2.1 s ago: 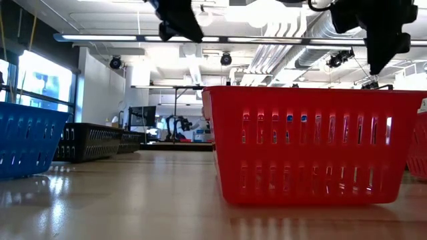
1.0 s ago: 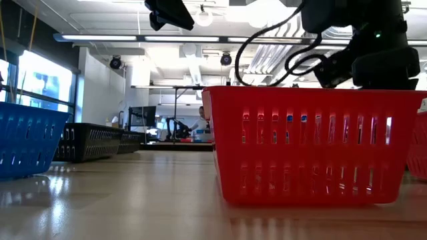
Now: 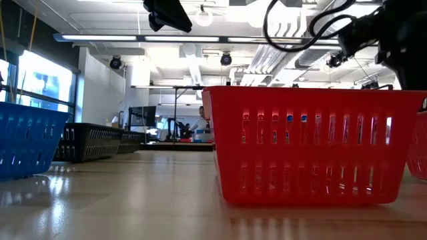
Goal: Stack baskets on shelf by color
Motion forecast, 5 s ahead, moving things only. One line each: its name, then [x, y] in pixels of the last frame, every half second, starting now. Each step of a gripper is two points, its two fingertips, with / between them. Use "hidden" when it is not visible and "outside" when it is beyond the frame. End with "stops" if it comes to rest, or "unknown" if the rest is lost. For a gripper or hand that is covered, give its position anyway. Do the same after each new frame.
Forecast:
robot's left gripper: [190, 31]/[191, 28] [191, 30]/[192, 27] [192, 30]/[192, 26] [193, 29]/[193, 26] [193, 29]/[193, 26] [193, 28]/[194, 25] [193, 28]/[194, 25] [193, 28]/[194, 25] [197, 24]/[198, 21] stops
robot's right gripper: [416, 106]/[416, 106] [414, 88]/[414, 88] [401, 90]/[401, 90] [394, 103]/[394, 103] [375, 100]/[375, 100] [373, 108]/[373, 108] [364, 113]/[364, 113] [361, 117]/[361, 117] [361, 118]/[361, 118] [363, 118]/[360, 117] [363, 111]/[360, 109]

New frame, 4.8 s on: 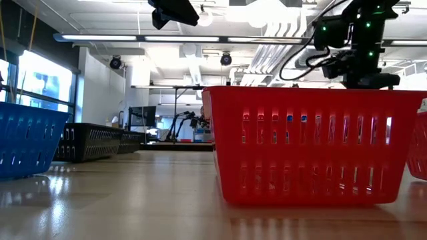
robot's left gripper: [197, 24]/[198, 21] [197, 25]/[198, 21] [184, 28]/[185, 24] [155, 39]/[157, 36] [134, 47]/[136, 44] [110, 44]/[112, 41] [72, 21]/[70, 13] [41, 26]/[38, 16] [29, 69]/[34, 66] [29, 109]/[38, 109] [31, 133]/[43, 132]
robot's right gripper: [357, 112]/[354, 110] [370, 111]/[368, 109] [367, 91]/[368, 92] [376, 80]/[379, 82] [355, 70]/[359, 74] [351, 69]/[353, 73] [344, 69]/[345, 72] [341, 67]/[343, 71] [338, 66]/[339, 69] [335, 64]/[336, 68] [334, 64]/[336, 68]

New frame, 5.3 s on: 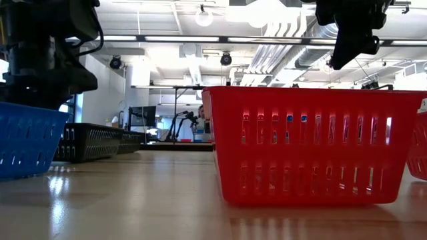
black plastic basket: [83, 142] [101, 129] [149, 58] [162, 54] [175, 50] [178, 67] [177, 77] [177, 79] [181, 75] [184, 75] [185, 79]
robot's left gripper: [32, 140]/[42, 139] [71, 128]/[71, 128] [130, 71]/[130, 70] [149, 53]/[149, 53] [157, 59]/[157, 59] [158, 72]/[158, 72] [157, 78]/[157, 78] [157, 80]/[157, 80] [161, 78]/[161, 78] [165, 75]/[165, 75] [169, 74]/[169, 74]
robot's right gripper: [334, 63]/[336, 67] [328, 54]/[328, 60] [293, 10]/[291, 18] outside outside outside [207, 13]/[206, 19] [185, 18]/[185, 23] [179, 39]/[179, 43] [184, 59]/[185, 61] [191, 76]/[191, 76]

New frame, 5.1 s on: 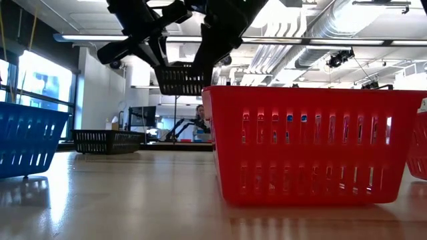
black plastic basket: [185, 79] [194, 95] [207, 102] [225, 80] [259, 54] [296, 49] [320, 58] [341, 73] [344, 86] [347, 100] hidden
robot's left gripper: [168, 74]/[169, 74] [168, 75]/[174, 71] [166, 79]/[178, 72] [166, 69]/[176, 62] [164, 54]/[172, 45] [165, 54]/[172, 45] [166, 57]/[173, 48] [175, 51]/[182, 42] [174, 54]/[181, 46] [176, 53]/[183, 44] [179, 49]/[186, 41]
robot's right gripper: [192, 78]/[192, 78] [200, 86]/[200, 86] [216, 91]/[216, 91] [231, 66]/[231, 66] [267, 26]/[267, 26] [305, 31]/[305, 31] [338, 51]/[338, 51] [355, 63]/[355, 63] [356, 88]/[356, 88] [356, 91]/[356, 91] [355, 95]/[355, 95]

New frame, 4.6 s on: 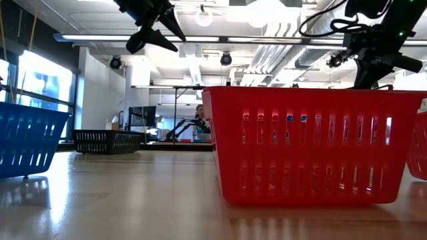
robot's left gripper: [178, 51]/[185, 42] [179, 49]/[186, 41] [179, 50]/[186, 41] [181, 48]/[188, 40] [182, 47]/[189, 38] [182, 47]/[188, 39] [182, 47]/[189, 39] [181, 48]/[188, 39] [167, 60]/[174, 52] [158, 55]/[163, 45] [139, 50]/[141, 38]
robot's right gripper: [357, 92]/[357, 92] [355, 98]/[355, 98] [352, 102]/[352, 102] [352, 103]/[349, 101] [349, 102]/[347, 101] [339, 107]/[337, 106] [342, 118]/[341, 117] [351, 119]/[350, 118] [339, 87]/[340, 88] [354, 59]/[356, 63] [331, 13]/[333, 21]

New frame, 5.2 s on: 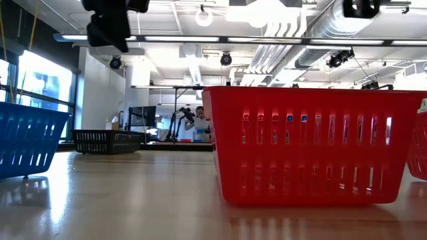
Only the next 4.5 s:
red plastic basket: [312, 145] [312, 145] [312, 145] [312, 145] [312, 145] [312, 145] [311, 145] [307, 137] [293, 98] [280, 59]
robot's left gripper: [126, 51]/[128, 39] [107, 50]/[108, 38] [106, 51]/[106, 39] [106, 51]/[108, 39] [105, 51]/[110, 39] [106, 51]/[112, 39] [109, 53]/[116, 42] [112, 54]/[119, 44] [122, 57]/[129, 49] [132, 59]/[139, 53]
robot's right gripper: outside outside outside outside outside/[309, 20] [366, 52]/[324, 88] [376, 108]/[331, 129] [369, 119]/[365, 121] [314, 55]/[314, 55] [289, 30]/[289, 30]

